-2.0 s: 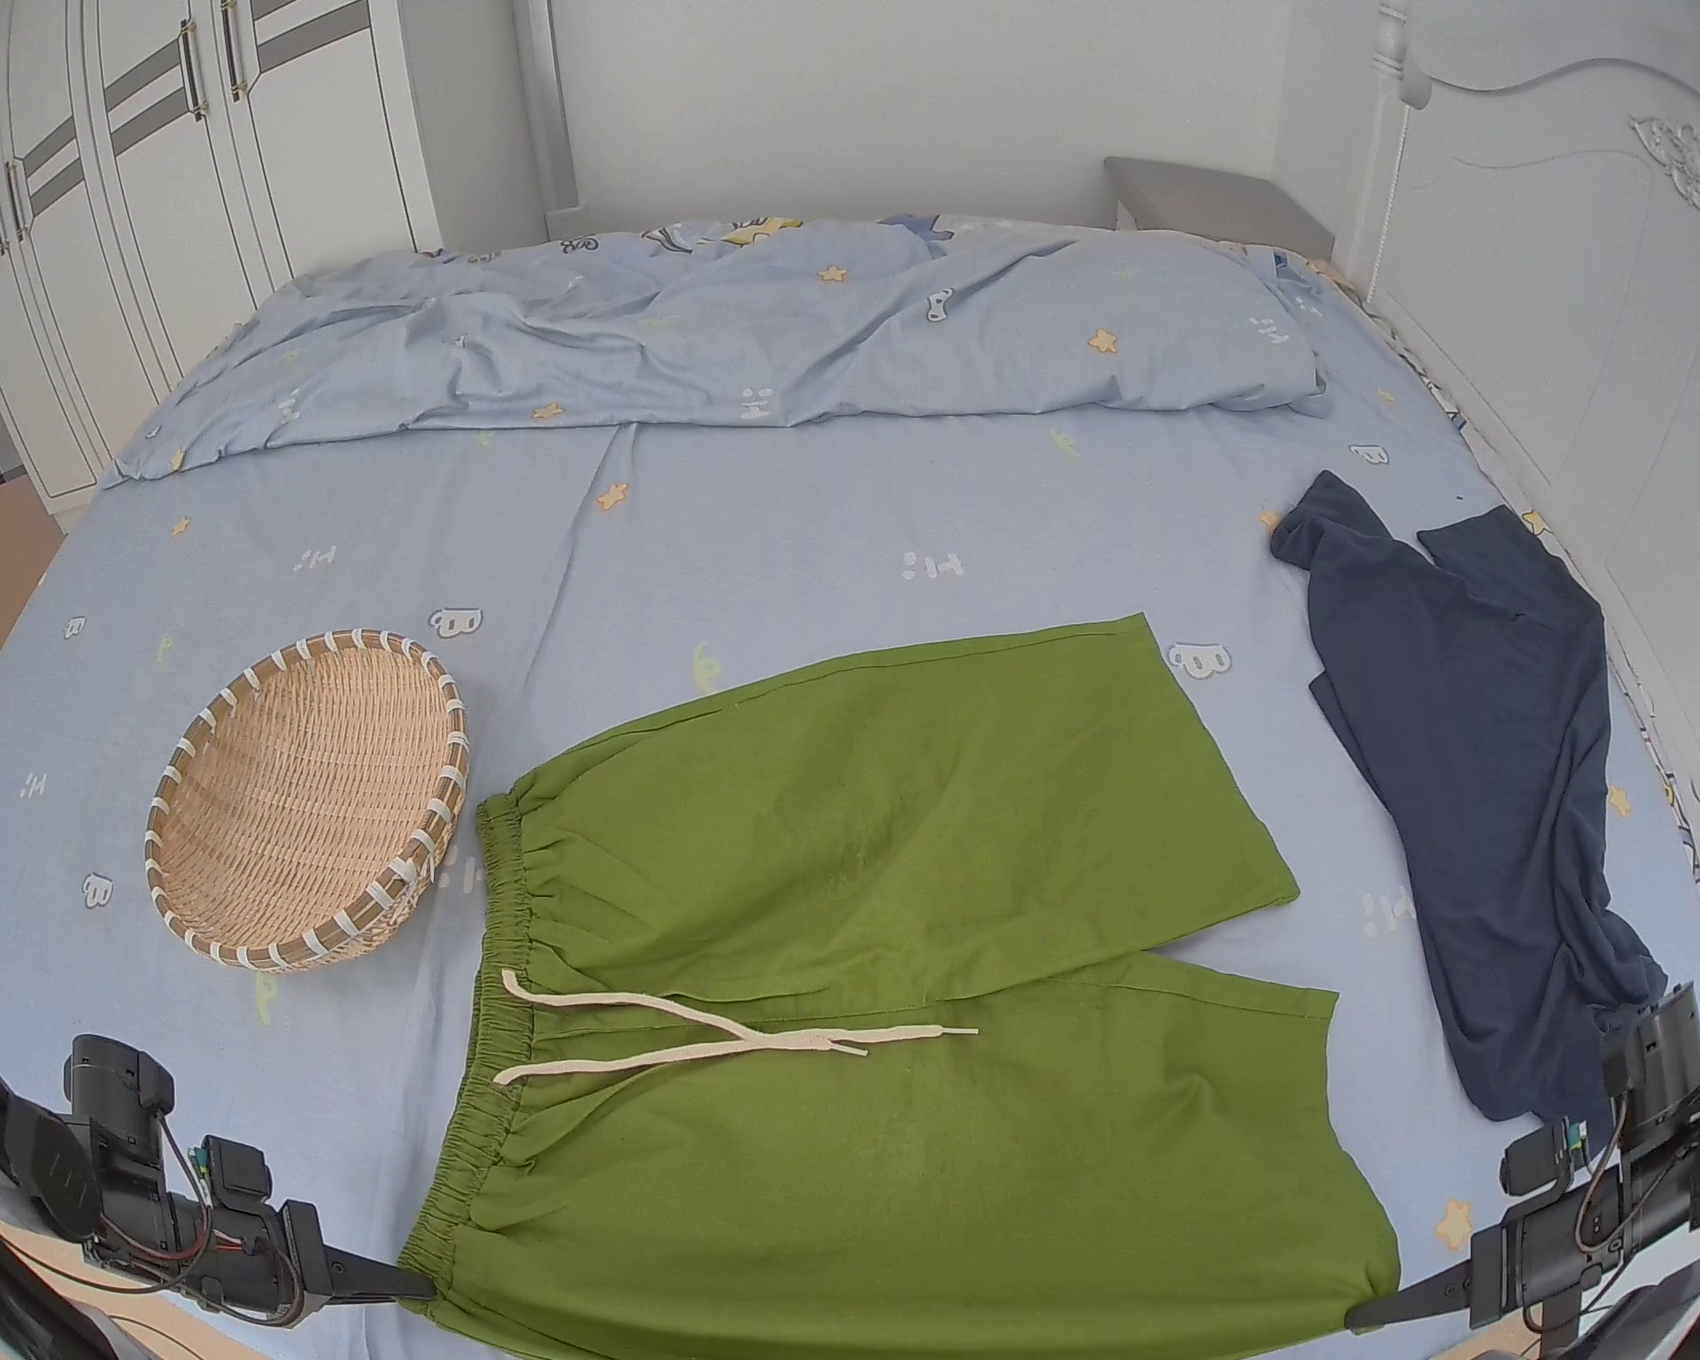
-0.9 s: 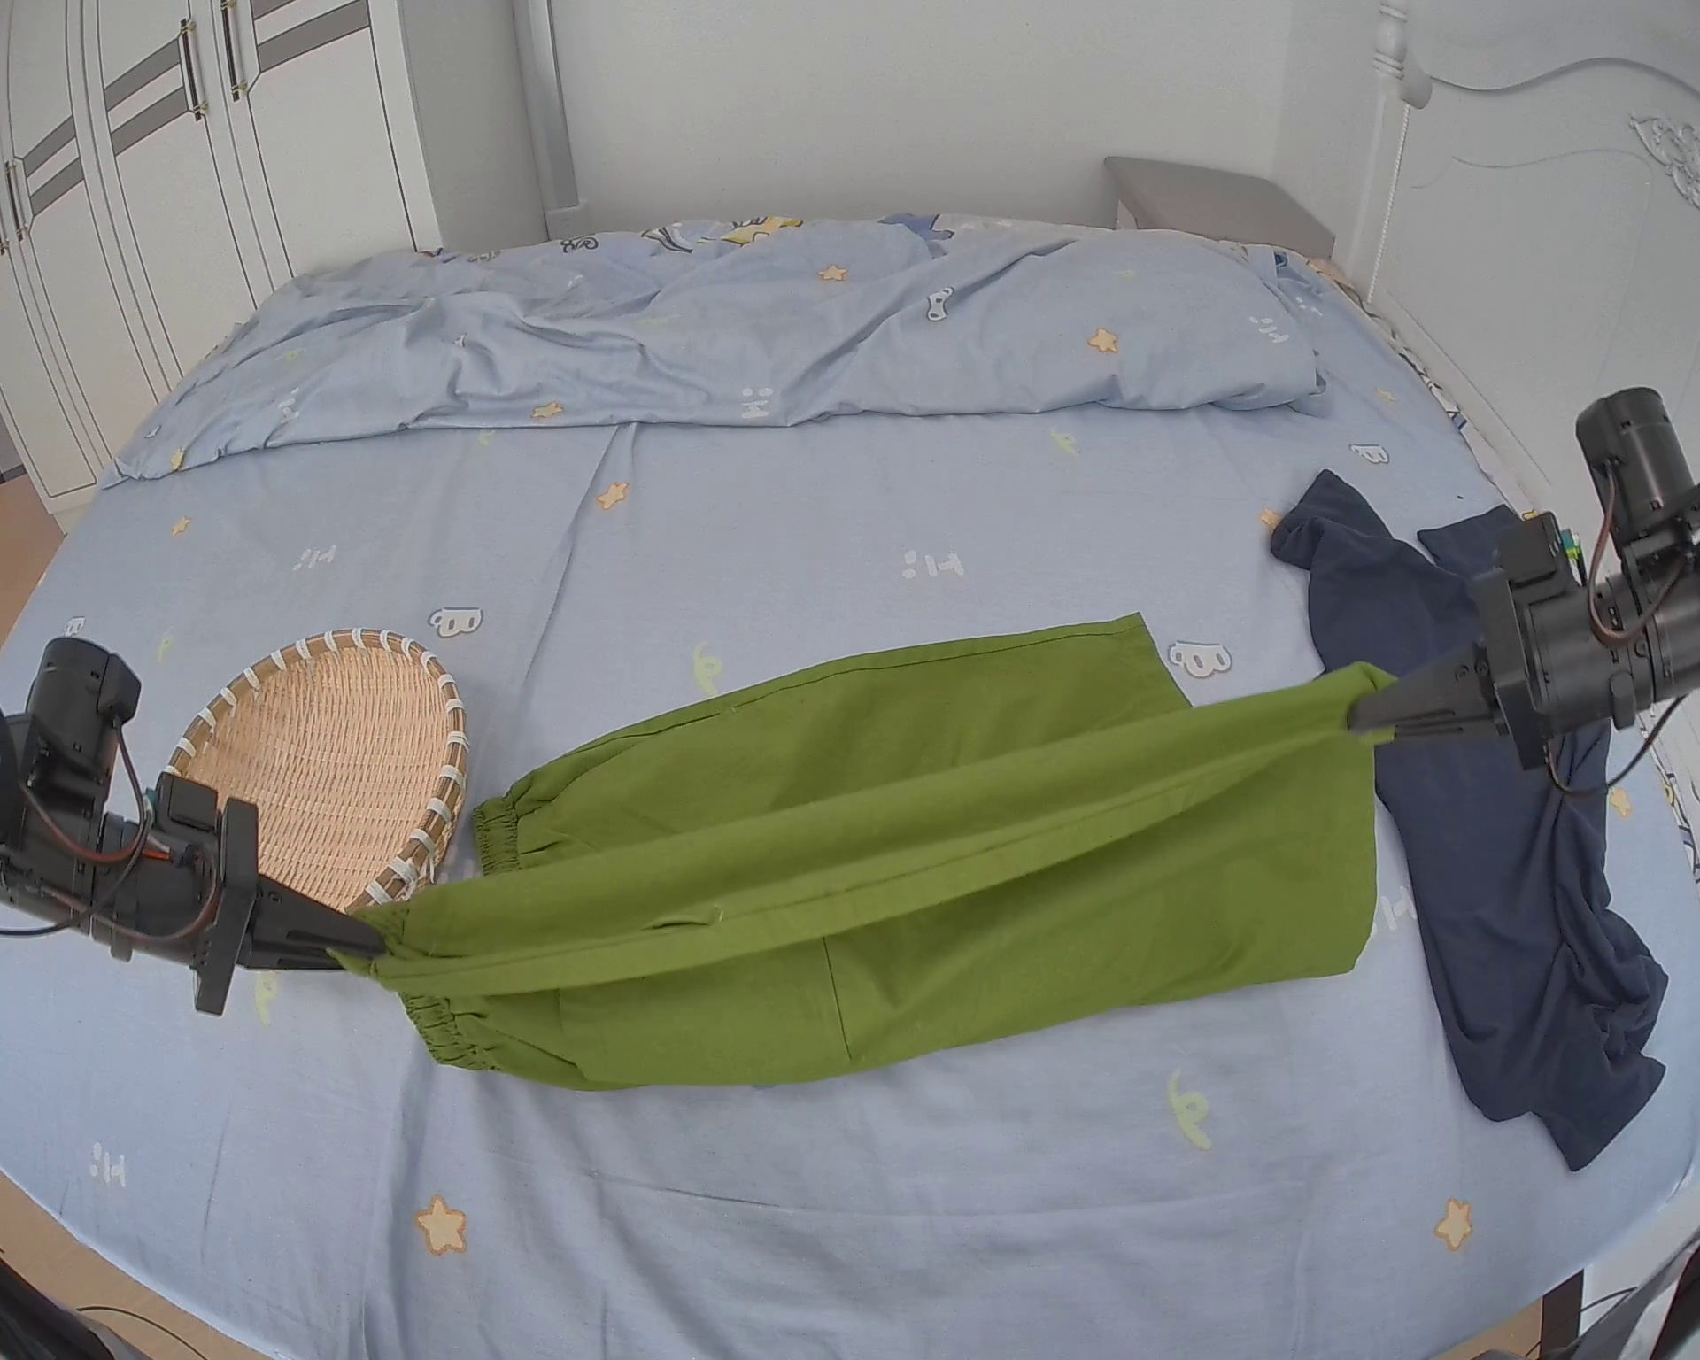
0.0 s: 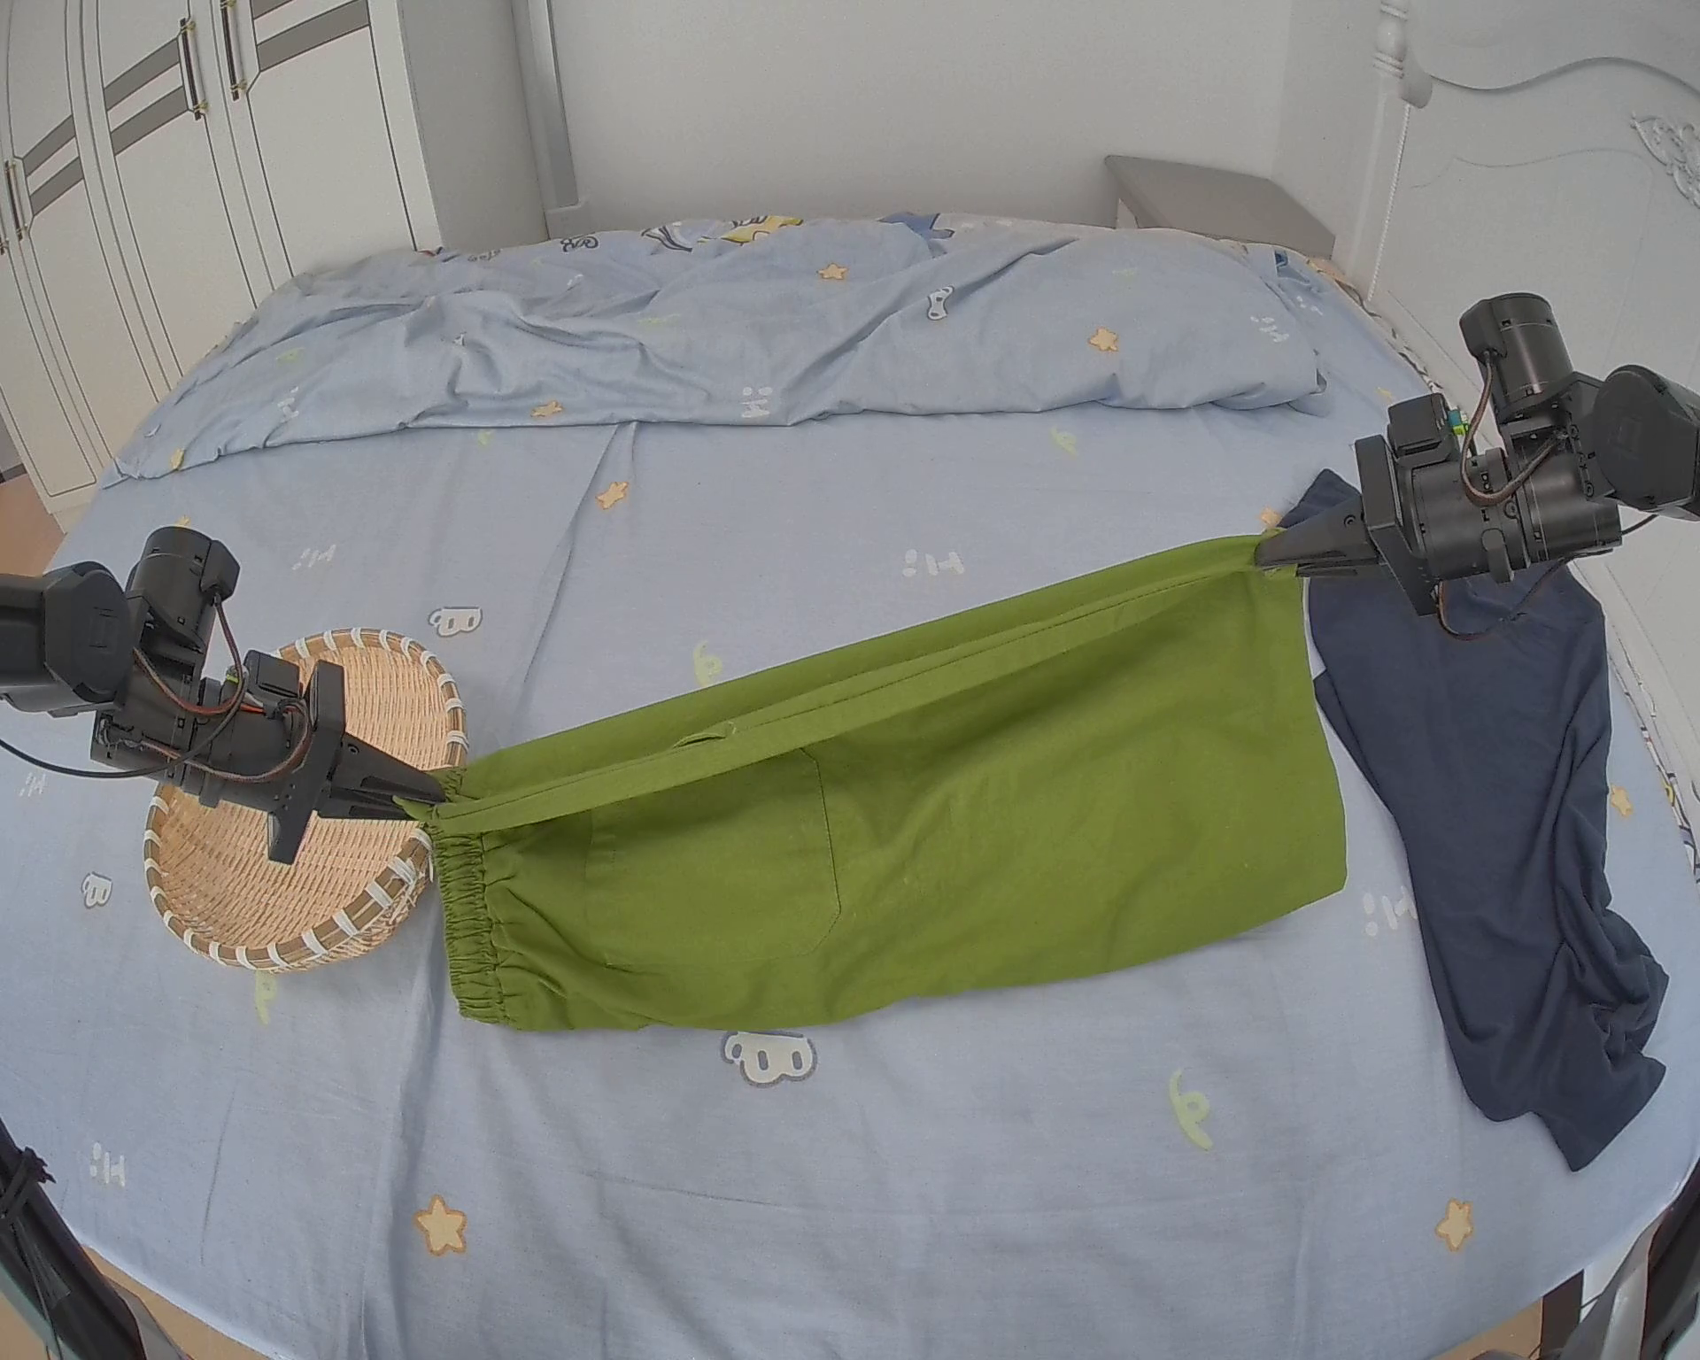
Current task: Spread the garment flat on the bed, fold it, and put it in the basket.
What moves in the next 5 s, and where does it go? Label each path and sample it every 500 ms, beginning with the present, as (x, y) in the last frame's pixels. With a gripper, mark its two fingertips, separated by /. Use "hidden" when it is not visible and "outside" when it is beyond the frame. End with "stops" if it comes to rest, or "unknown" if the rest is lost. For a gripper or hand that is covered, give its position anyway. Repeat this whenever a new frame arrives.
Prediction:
round wicker basket: (305, 800) (304, 800) (300, 800) (302, 800) (332, 823) (351, 852) (324, 864) (271, 875) (268, 870) (268, 872) (254, 862)
robot's left gripper: (424, 796)/(430, 785) (445, 779)/(451, 769) (436, 779)/(442, 768) (416, 822)/(475, 724) (424, 794)/(490, 685) (476, 786)/(555, 682) (426, 833)/(512, 750) (290, 796)/(357, 712) (249, 723)/(315, 631) (392, 775)/(473, 670) (439, 889)/(533, 808)
robot's right gripper: (1261, 560)/(1267, 568) (1248, 557)/(1255, 563) (1217, 582)/(1224, 587) (1181, 579)/(1244, 627) (1190, 639)/(1256, 688) (1222, 694)/(1276, 741) (1248, 683)/(1298, 733) stops

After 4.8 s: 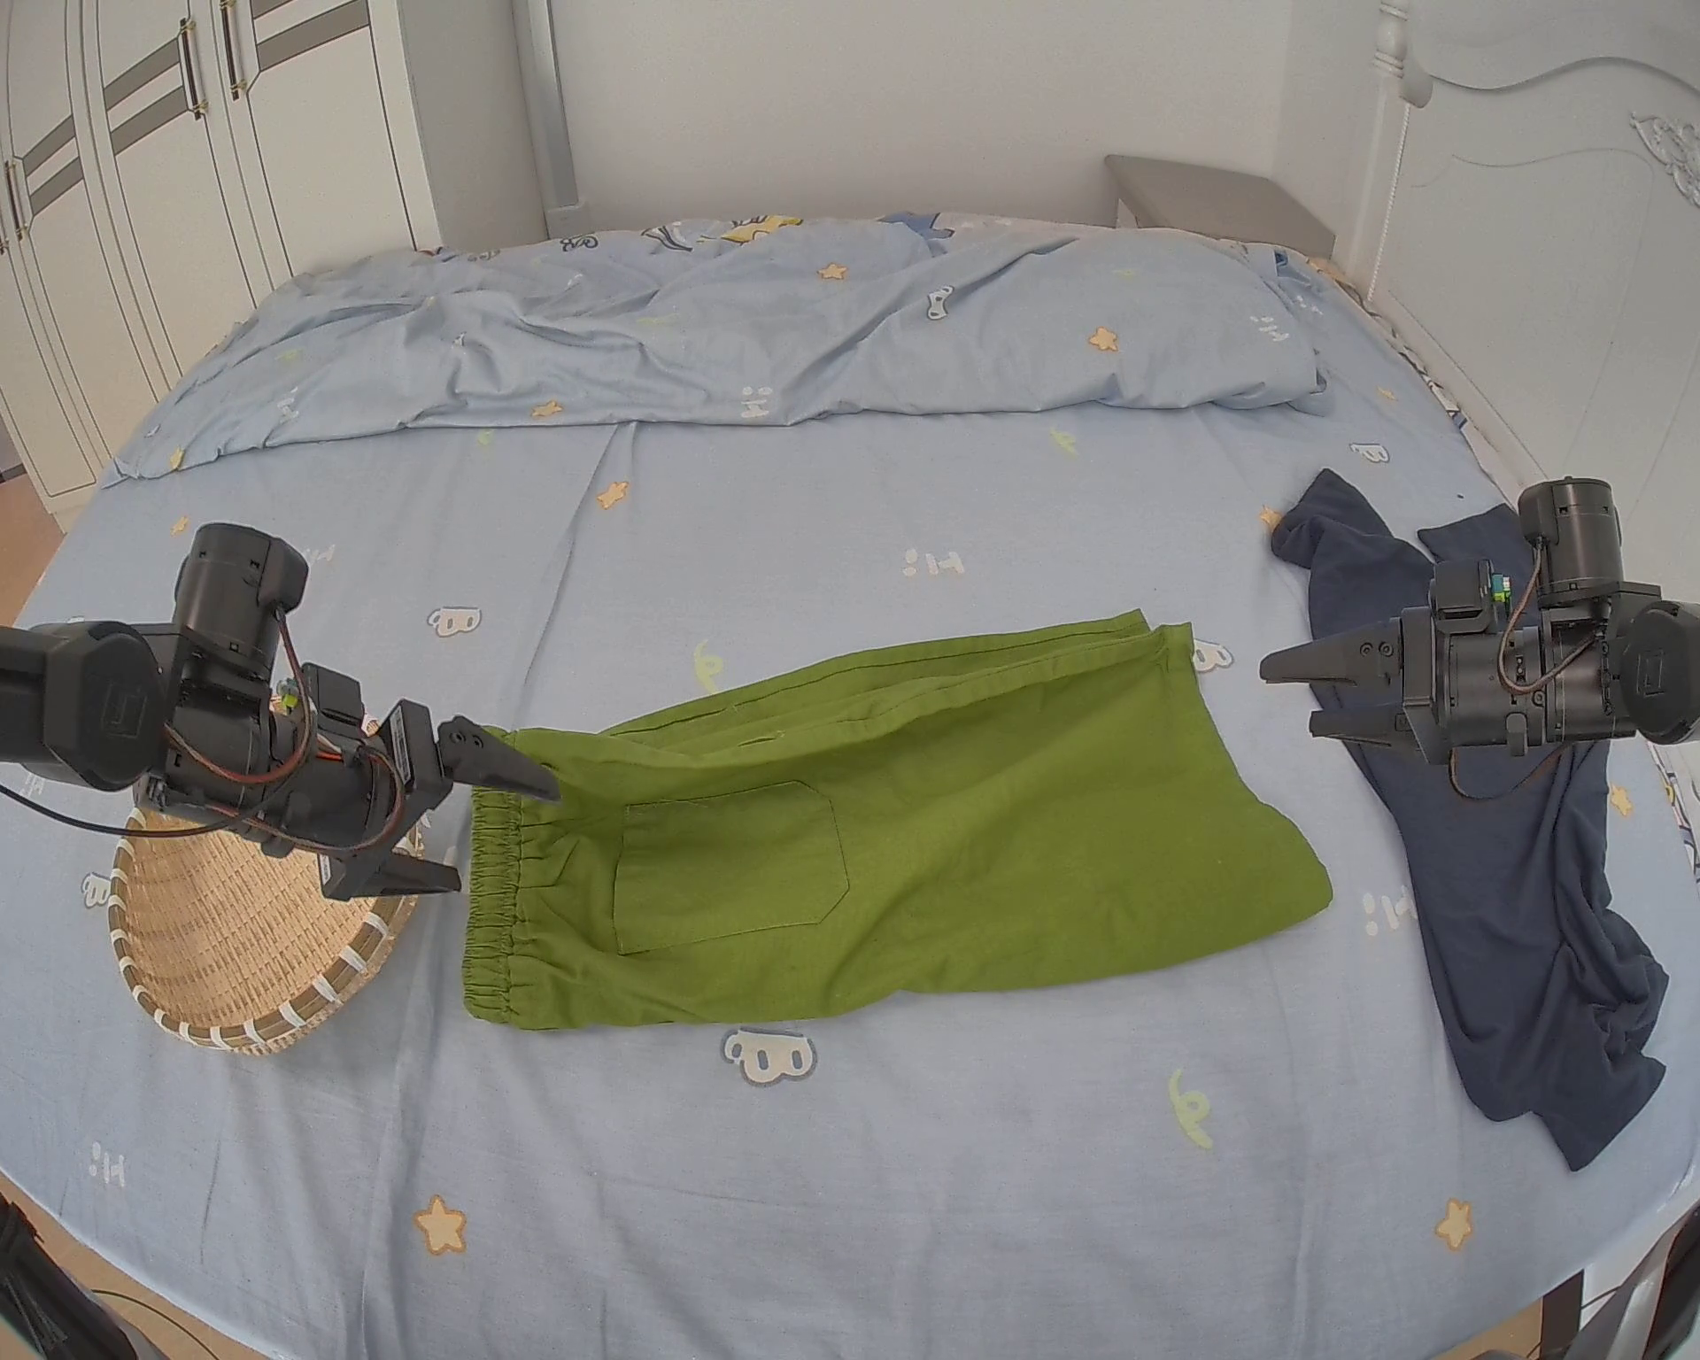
round wicker basket: (268, 874) (234, 845) stops
robot's left gripper: (454, 871)/(546, 783) (383, 871)/(471, 793) (432, 853)/(522, 765) (560, 793)/(640, 700) (507, 845)/(584, 758) (509, 891)/(582, 795) (476, 921)/(532, 828) (440, 944)/(492, 876) (467, 937)/(521, 879) (491, 929)/(544, 875) (531, 892)/(538, 884)

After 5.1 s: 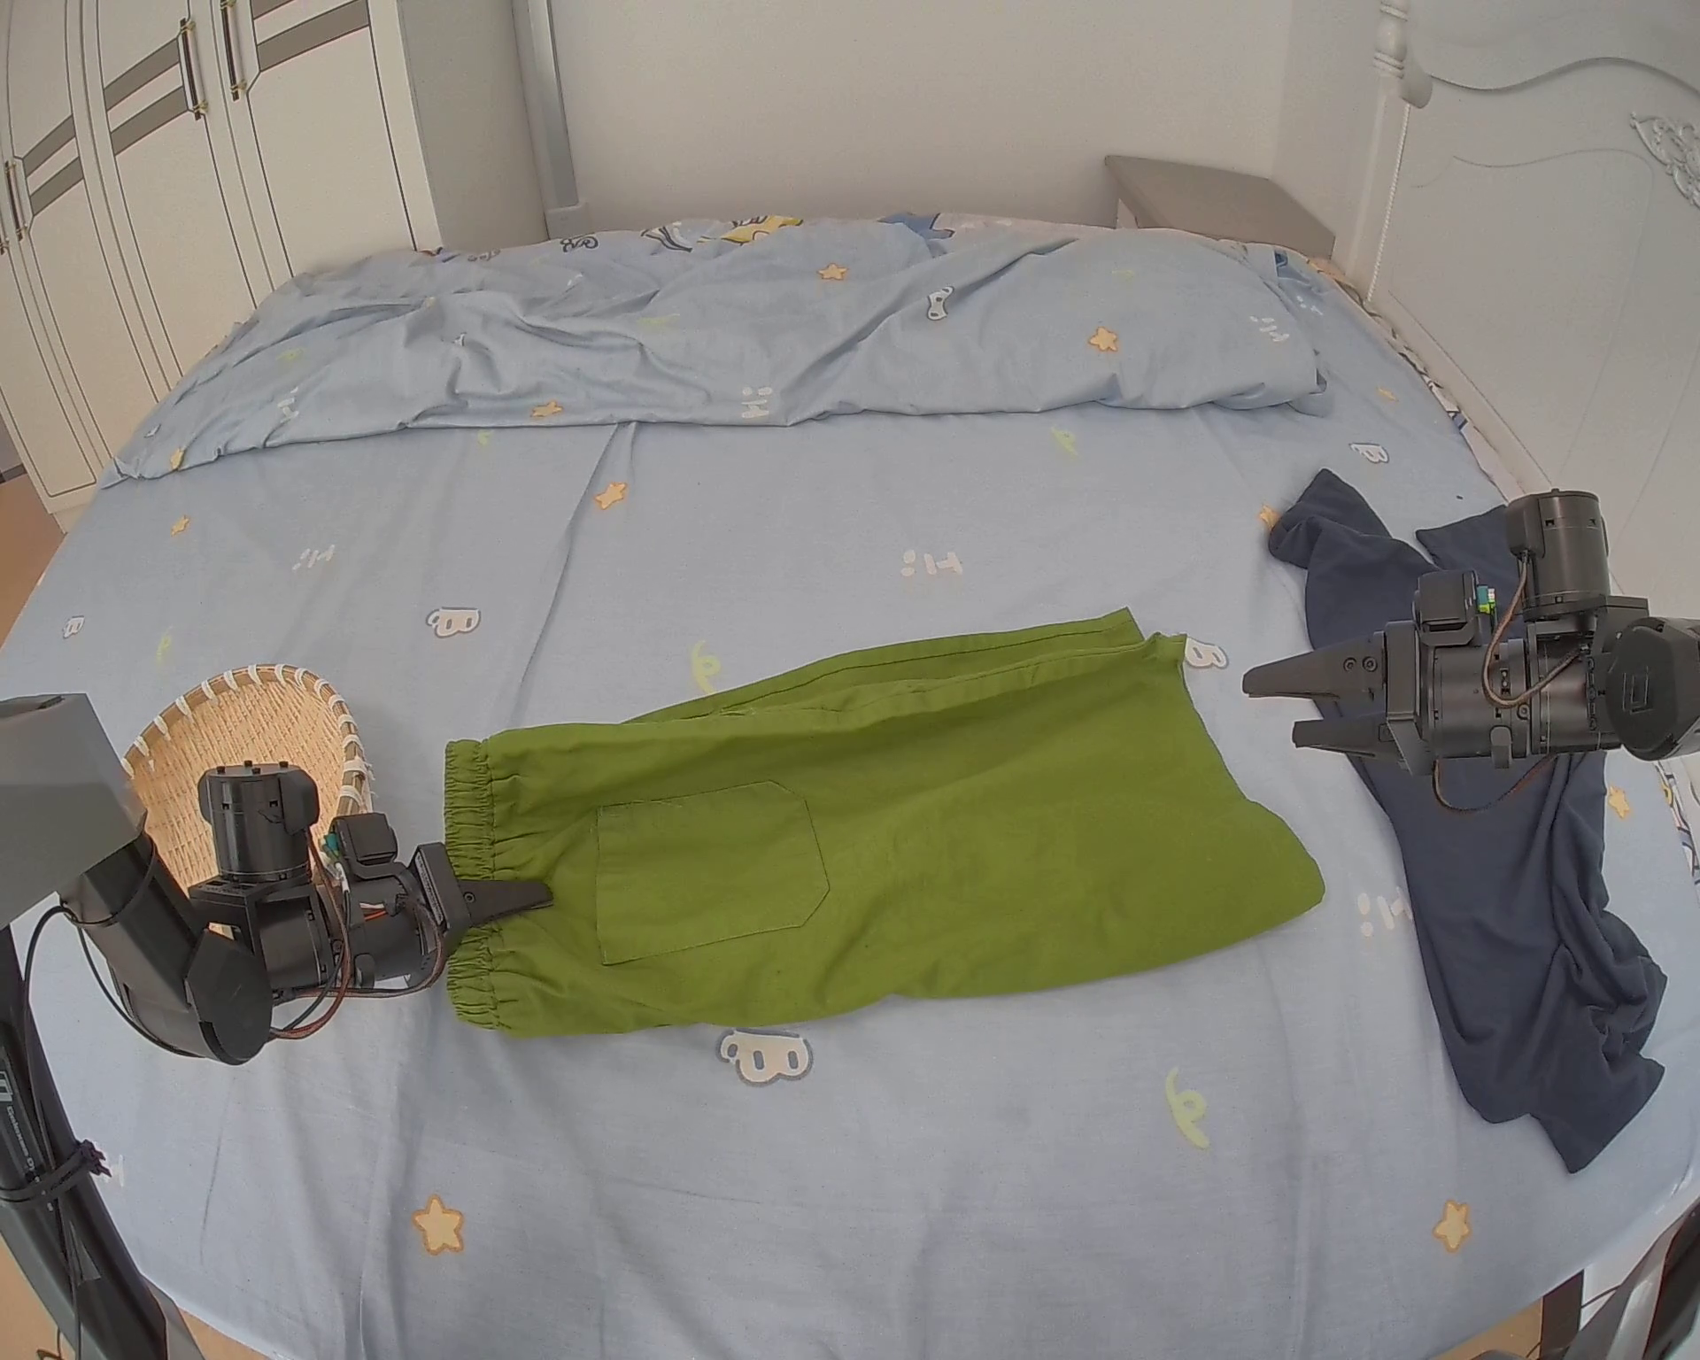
green shorts: (871, 834) (864, 831) (857, 828) (852, 827) (850, 829) (851, 832) (855, 834) (860, 836) (892, 871) (887, 1036) (861, 1089)
robot's left gripper: (530, 894)/(538, 885) (510, 893)/(518, 879) (504, 862)/(512, 848) (504, 866)/(513, 853) (505, 864)/(513, 850) (504, 862)/(513, 849) (503, 861)/(512, 848) (502, 863)/(510, 849) (487, 906)/(497, 893) (465, 1029)/(476, 1020) (453, 1108)/(465, 1102)
robot's right gripper: (1240, 689)/(1287, 737) (1234, 702)/(1284, 749) (1209, 734)/(1264, 779) (1176, 744)/(1232, 787) (1111, 789)/(1170, 824) (1135, 794)/(1186, 833) (1169, 815)/(1171, 818) (1178, 795)/(1181, 798) (1262, 805)/(1265, 809) (1262, 1017)/(1266, 1019) (1233, 1078)/(1263, 1087)

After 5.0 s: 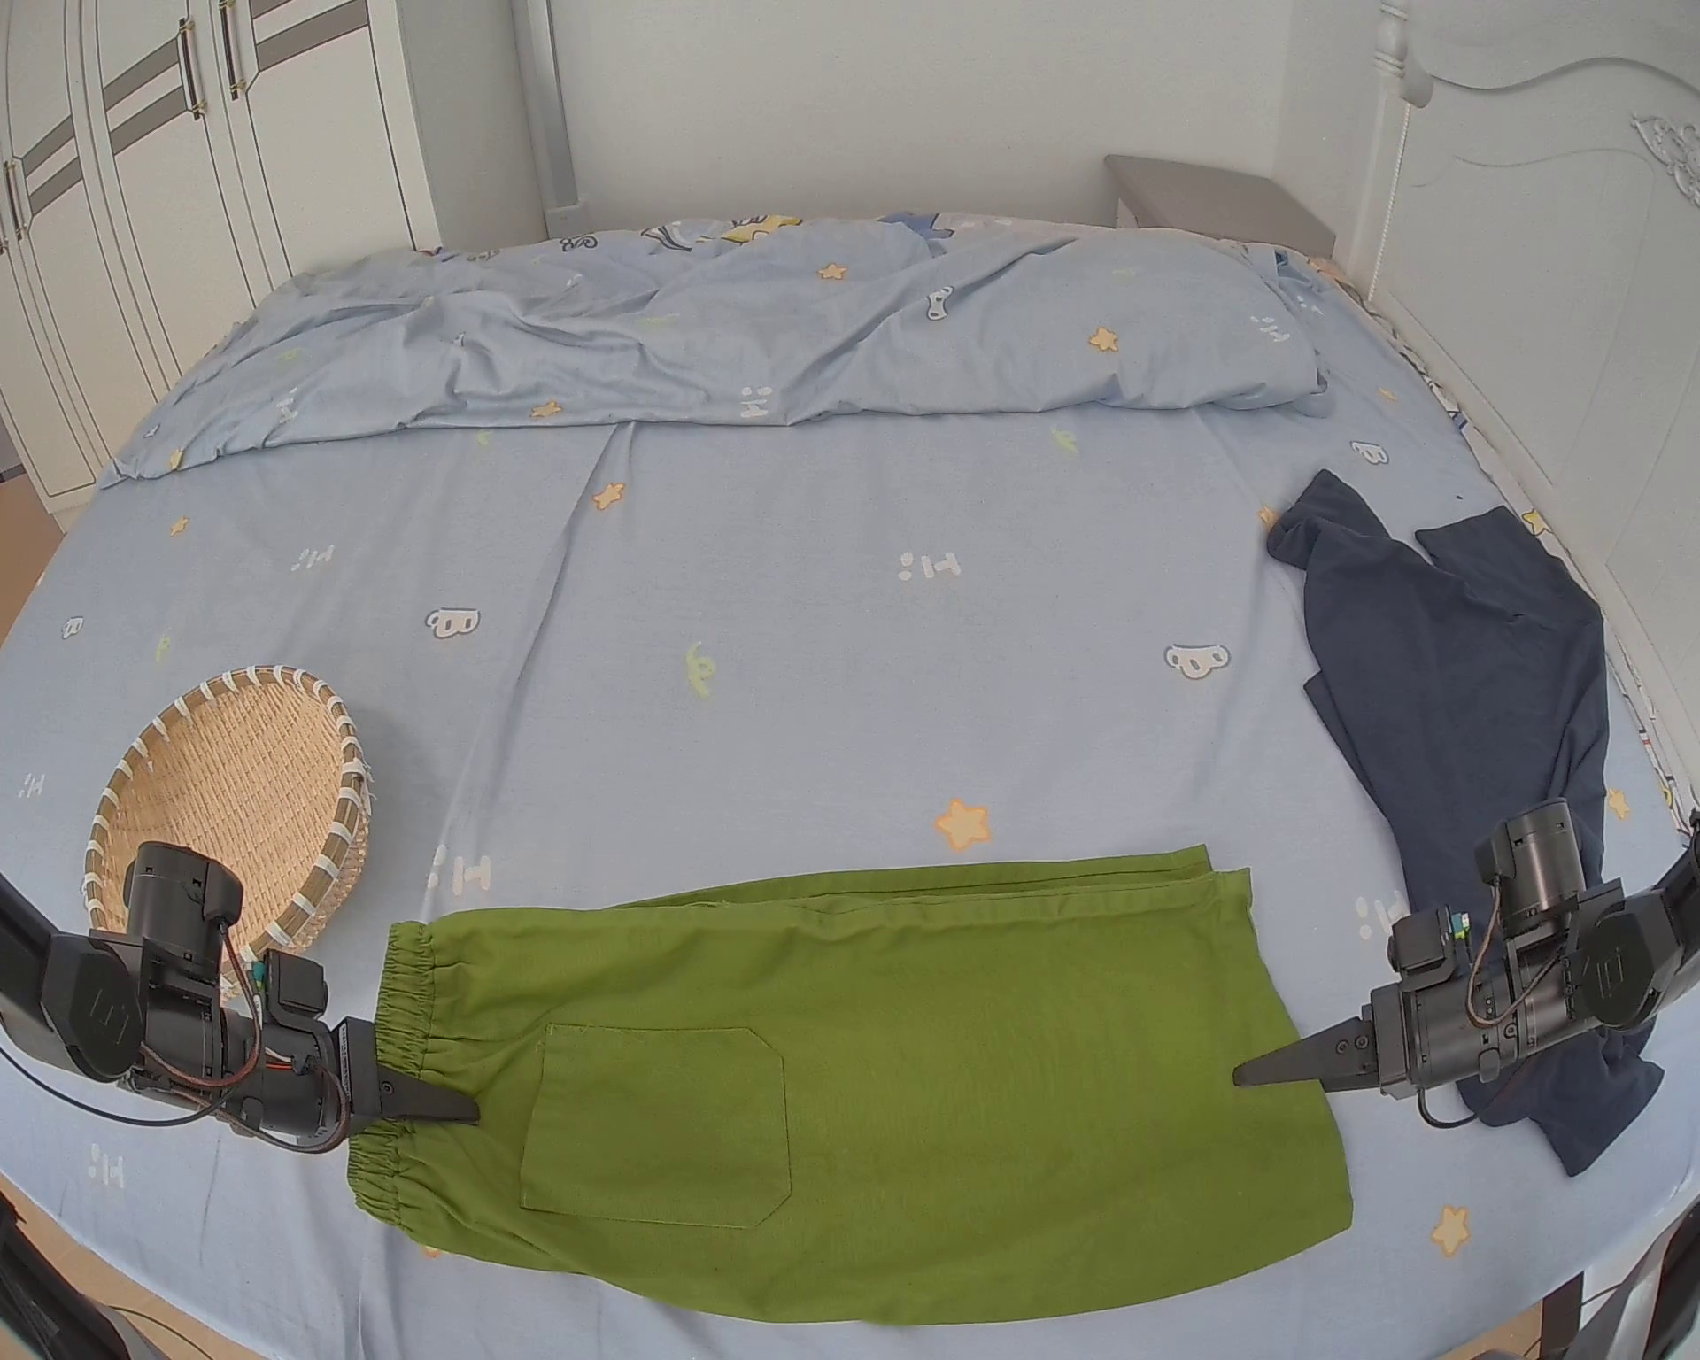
green shorts: (861, 1089) (792, 1081) (722, 1073) (707, 1066) (772, 1061) (857, 1078) (877, 1087) (892, 1095) stops
robot's left gripper: (453, 1108)/(465, 1102) (396, 1079)/(409, 1073) (292, 979)/(308, 973) (317, 959)/(336, 952) (519, 936)/(548, 934) (776, 1006)/(813, 1007) (948, 1046)/(994, 1043) (967, 1067)/(1182, 1024) (737, 963)/(884, 871) (590, 1047)/(677, 1008) (648, 1089)/(737, 1057)
robot's right gripper: (1233, 1078)/(1263, 1087) (1261, 995)/(1306, 1014) (1324, 801)/(1366, 849) (1340, 768)/(1378, 816) (1343, 764)/(1380, 812) (1345, 762)/(1383, 810) (1334, 774)/(1374, 823) (1332, 775)/(1372, 823) (1297, 816)/(1339, 857) (1150, 1081)/(1199, 1051) (1030, 1159)/(1105, 1098)

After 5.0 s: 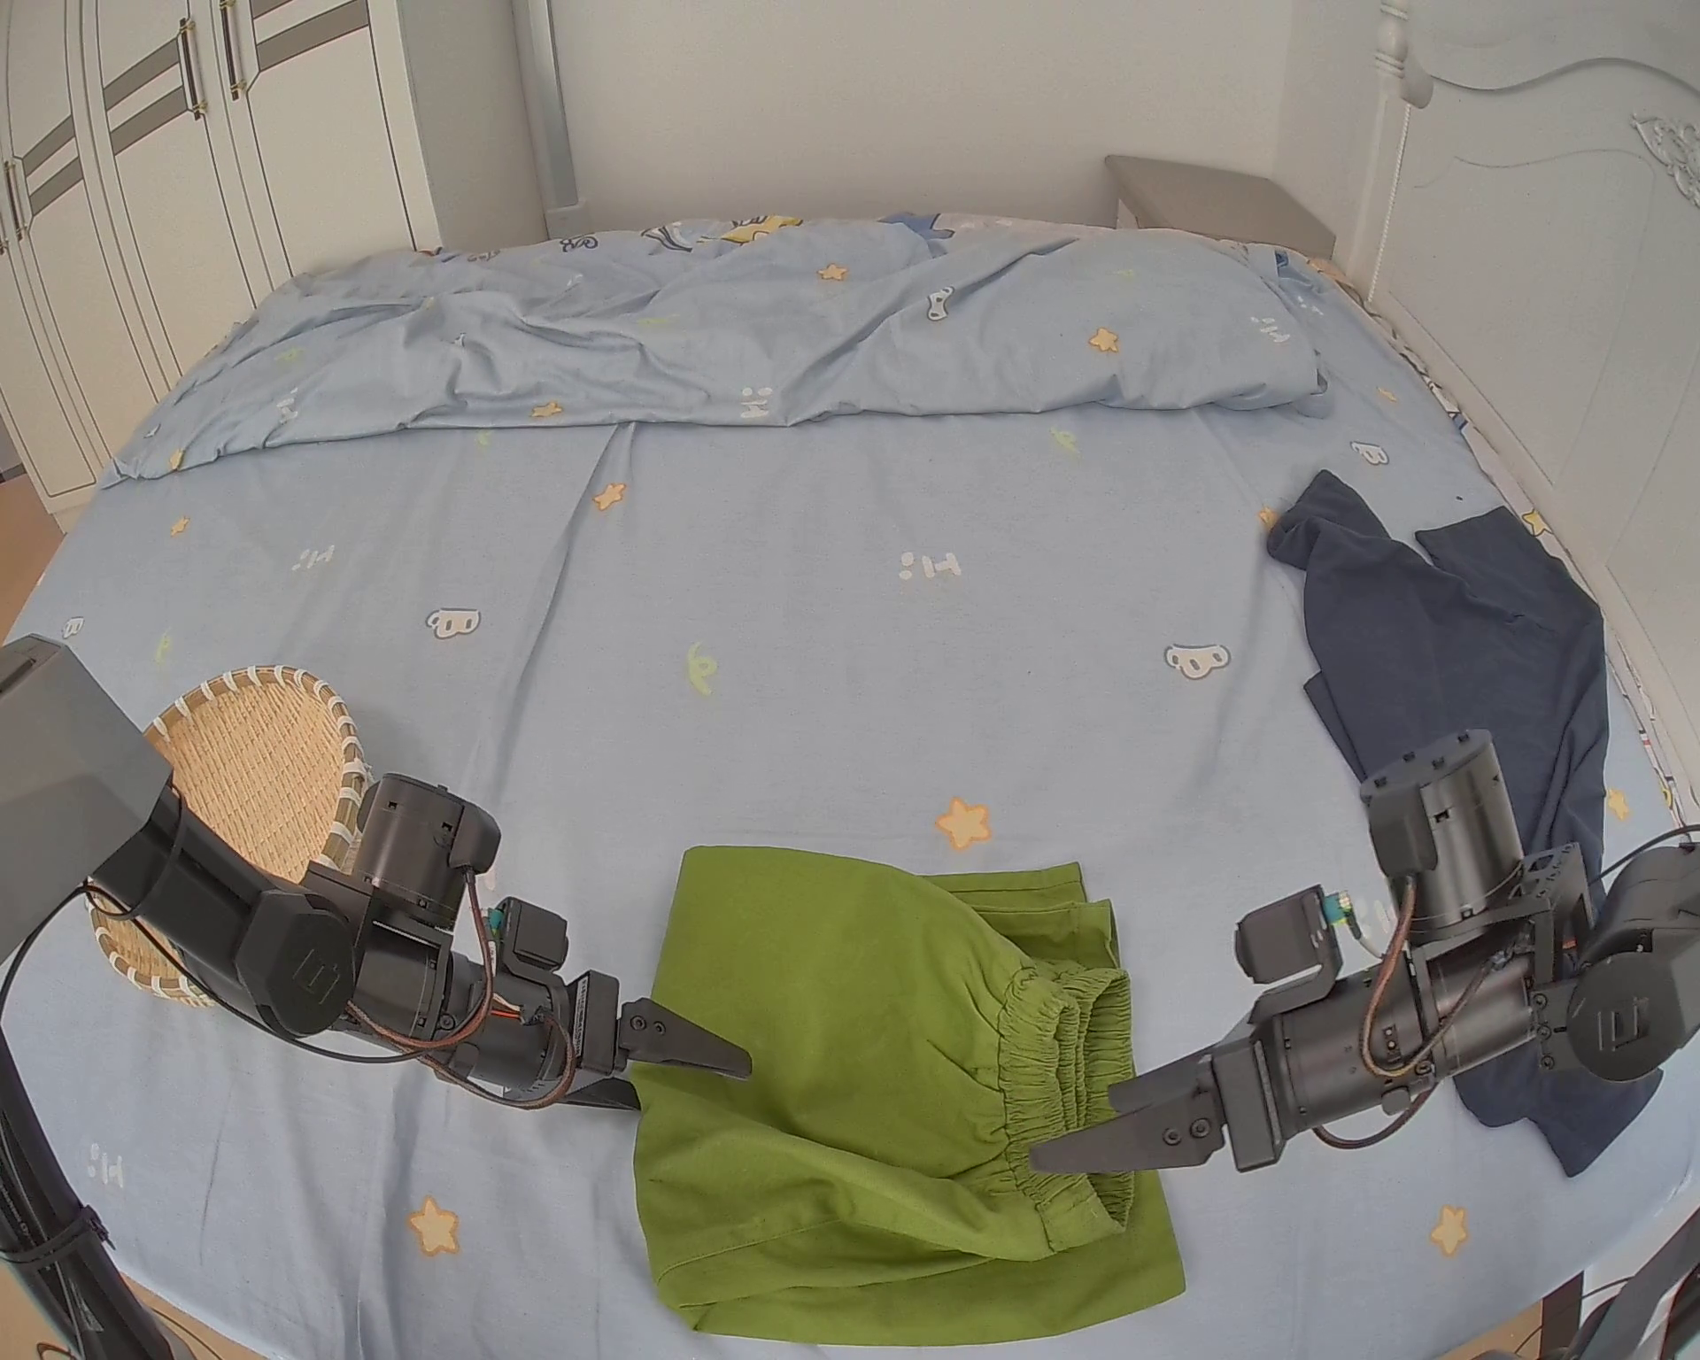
green shorts: (892, 1100) (892, 1100) (900, 1100) (901, 1100) (906, 1101) (906, 1096) (846, 1048) (717, 953) (642, 893) (652, 910) (653, 925)
round wicker basket: (228, 834) (228, 834) (228, 834) (228, 834) (228, 834) (228, 834) (227, 835) (225, 836) (250, 843) (336, 858) (415, 869)
robot's left gripper: (648, 1089)/(737, 1057) (647, 1092)/(736, 1058) (646, 1082)/(734, 1048) (663, 1063)/(749, 1024) (743, 1087)/(833, 1035) (786, 1073)/(815, 1053) (749, 999)/(758, 991) (610, 849)/(621, 840) (581, 799)/(591, 789) (599, 821)/(609, 812) (643, 871)/(655, 867)
robot's right gripper: (1030, 1159)/(1105, 1098) (898, 1226)/(991, 1165) (1026, 1262)/(1115, 1215) (1132, 1178)/(1199, 1140) (1369, 824)/(1386, 843) (1473, 654)/(1468, 723) (1467, 657)/(1465, 728) (1462, 660)/(1461, 731) stops

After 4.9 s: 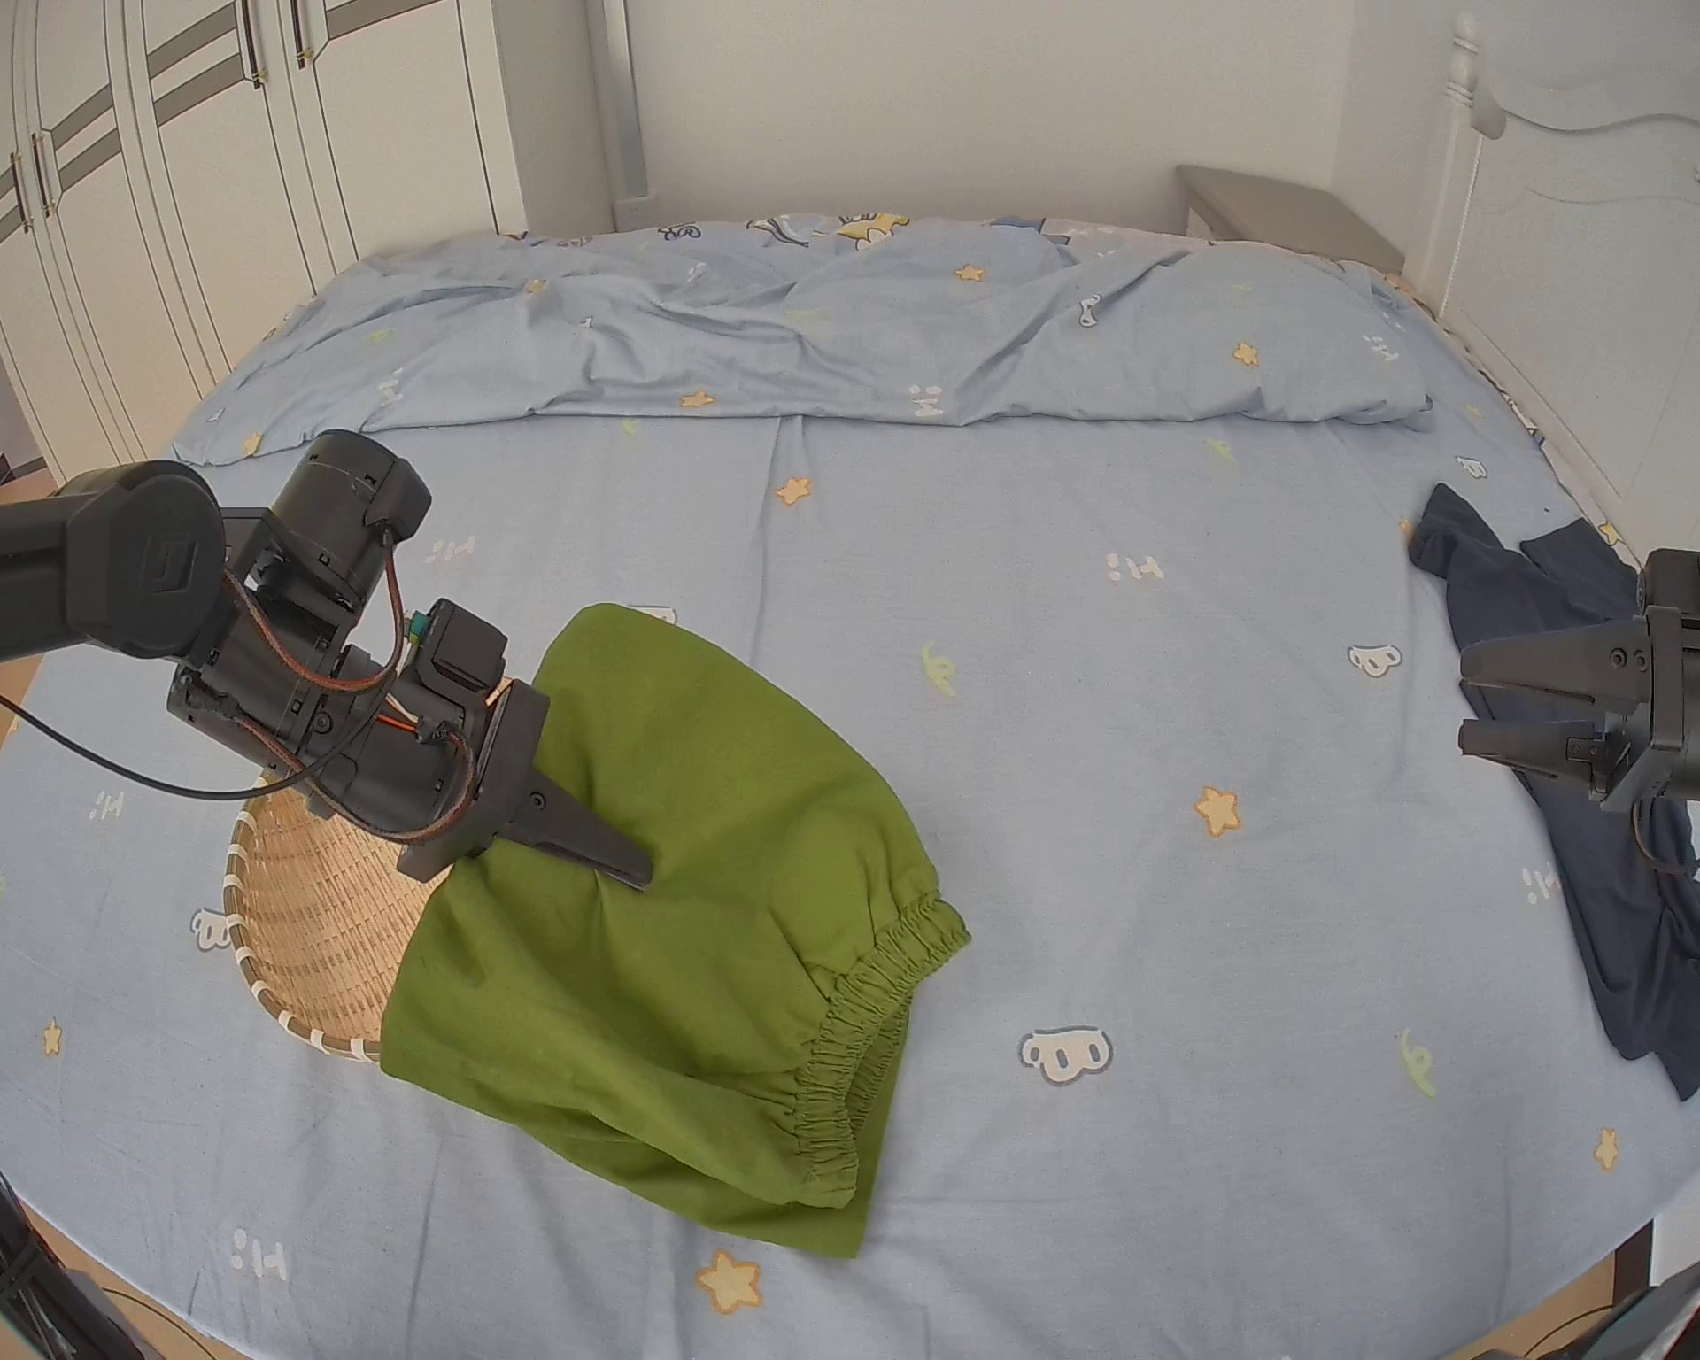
green shorts: (669, 935) (590, 884) (510, 832) (430, 781) (428, 866) stops
robot's left gripper: (630, 862)/(641, 856) (584, 814)/(596, 813) (353, 592)/(361, 587) (339, 708)/(347, 702) (322, 801)/(332, 796) (287, 818)/(377, 767) (138, 715)/(252, 670) outside/(63, 880) (51, 1178)/(140, 1182) (36, 1127)/(131, 1160) (72, 1137)/(189, 1200)
robot's right gripper: (1459, 668)/(1456, 738) (1466, 665)/(1461, 734) (1473, 661)/(1466, 730) (1475, 660)/(1468, 730) (1478, 669)/(1466, 735) (1478, 670)/(1465, 736) (1533, 750)/(1498, 773) (1581, 1169)/(1545, 1054) outside/(1551, 1224) (1516, 1353)/(1550, 1225) (1629, 1122)/(1698, 1080)

